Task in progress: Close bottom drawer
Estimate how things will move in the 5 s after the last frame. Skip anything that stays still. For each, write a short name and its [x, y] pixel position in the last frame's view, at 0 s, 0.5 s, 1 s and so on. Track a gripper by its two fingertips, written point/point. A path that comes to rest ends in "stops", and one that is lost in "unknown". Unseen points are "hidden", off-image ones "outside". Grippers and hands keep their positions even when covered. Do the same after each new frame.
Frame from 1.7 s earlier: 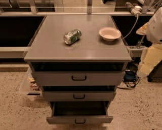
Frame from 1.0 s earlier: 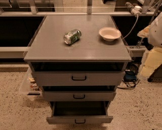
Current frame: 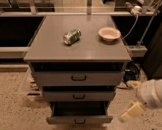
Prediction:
robot gripper with yellow fingers: [127, 83]/[121, 120] [127, 88]/[120, 125] [129, 98]/[120, 129] [130, 107]/[120, 129] [126, 115]/[117, 129] [122, 118]/[119, 125] [119, 117]/[118, 121] [117, 115]/[117, 117] [116, 112]/[115, 114] [115, 111]/[114, 113] [114, 113]/[114, 115]

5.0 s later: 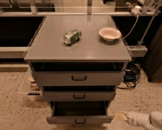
gray drawer with black handle: [80, 112] [80, 112] [80, 112] [80, 112] [80, 112] [80, 112] [80, 111] [80, 108] [80, 107] [80, 106] [80, 105]
robot gripper with yellow fingers: [114, 113]/[114, 115] [114, 116]/[113, 118] [114, 119]/[113, 121] [113, 122]/[112, 123] [111, 123]/[110, 124] [109, 122]/[108, 124] [107, 118]/[106, 120] [105, 113]/[104, 115] [103, 111]/[103, 112] [102, 109]/[102, 111] [102, 108]/[101, 109]

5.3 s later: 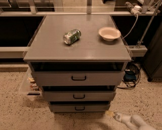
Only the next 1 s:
robot gripper with yellow fingers: [106, 111]/[106, 112] [112, 115]/[111, 117] [111, 116]/[110, 118]

